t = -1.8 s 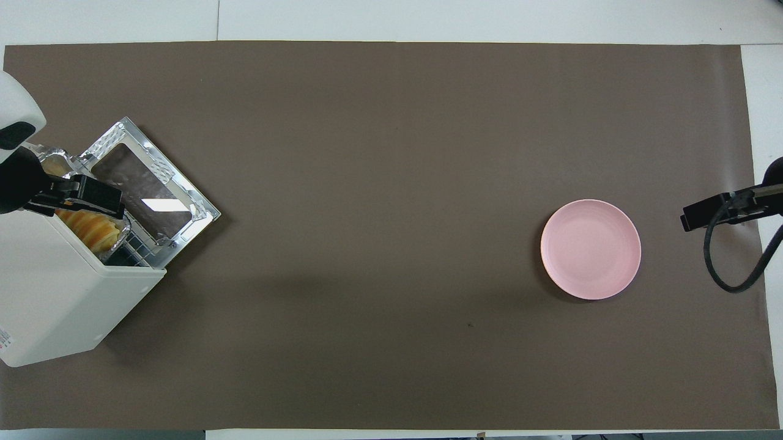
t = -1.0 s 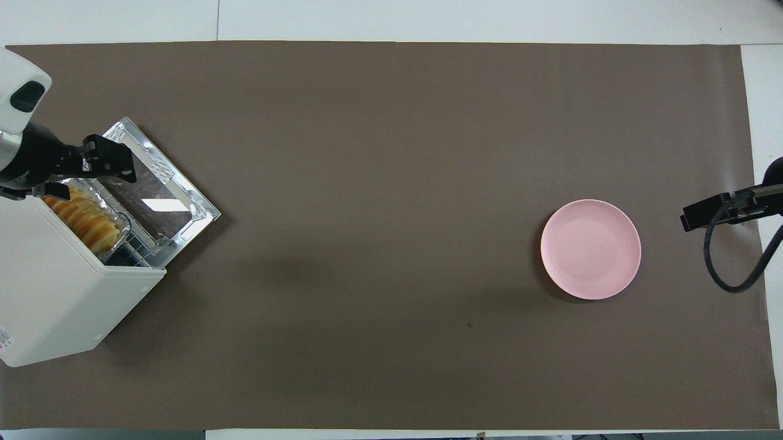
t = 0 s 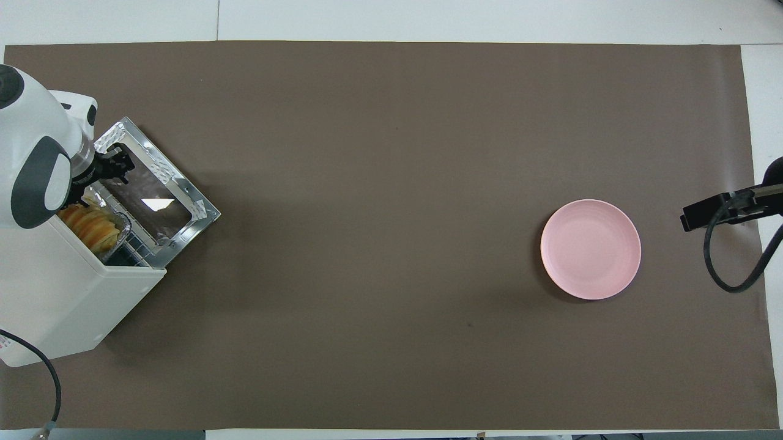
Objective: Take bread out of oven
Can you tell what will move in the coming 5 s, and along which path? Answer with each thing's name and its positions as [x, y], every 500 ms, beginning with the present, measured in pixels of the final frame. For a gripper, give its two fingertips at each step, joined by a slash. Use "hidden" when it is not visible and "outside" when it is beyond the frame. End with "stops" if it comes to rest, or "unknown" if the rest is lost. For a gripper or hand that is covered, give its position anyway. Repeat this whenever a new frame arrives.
aluminium foil tray: [75, 207] [96, 204] [203, 194] [354, 213] [414, 211] [432, 217] stops
golden bread roll: [83, 219] [107, 203] [214, 192] hidden [425, 211] [433, 221] stops
robot's left gripper: [119, 179]/[84, 200] [123, 182]/[122, 183] [245, 152]/[244, 152] [390, 202]/[389, 202] [452, 212]/[451, 213] [455, 187]/[435, 199] [332, 138]/[286, 173] [135, 178]/[76, 189] [102, 236]/[38, 241] [100, 238]/[37, 241] [101, 231]/[35, 232]
robot's right gripper: [756, 211]/[688, 223] [755, 210]/[687, 223] [755, 210]/[687, 223] [763, 211]/[696, 222] [768, 212]/[700, 222] [770, 212]/[702, 222] [748, 208]/[682, 222] [621, 188]/[565, 214] [499, 169]/[458, 195] [466, 173]/[431, 197] [453, 180]/[441, 189]

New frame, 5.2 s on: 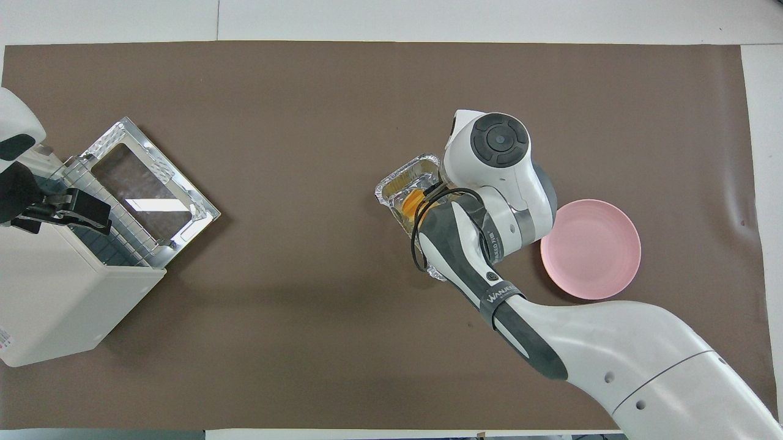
aluminium foil tray: [432, 218] [460, 201] [539, 156] [565, 145] [569, 143] stops
golden bread roll: [433, 221] [462, 206] [535, 163] [559, 153] [562, 152] [562, 152] [563, 152] [564, 150] [566, 151] [587, 157] [596, 226]
robot's right gripper: [448, 184]/[446, 185] [476, 171]/[475, 171] [569, 127]/[568, 127] [591, 122]/[591, 122] [613, 125]/[587, 128] [603, 122]/[559, 129] [588, 131]/[547, 137] [576, 134]/[550, 136] [568, 137]/[562, 137] [593, 143]/[588, 144] [605, 213]/[600, 214]

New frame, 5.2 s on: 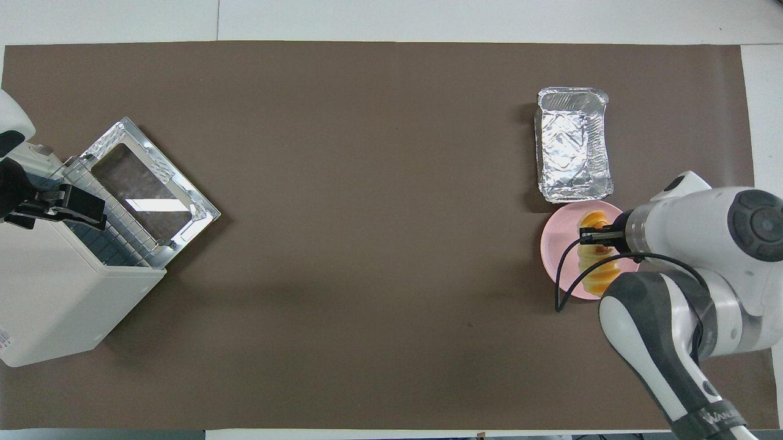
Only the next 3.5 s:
golden bread roll: [598, 254] [590, 263] [590, 262] [580, 261] stops
robot's right gripper: [598, 236]/[593, 236] [590, 245]/[585, 245] [598, 244]/[583, 245] [654, 213]/[601, 215] [720, 207]/[658, 221] [762, 228]/[697, 241] [764, 219]/[698, 232] [764, 219]/[699, 231]

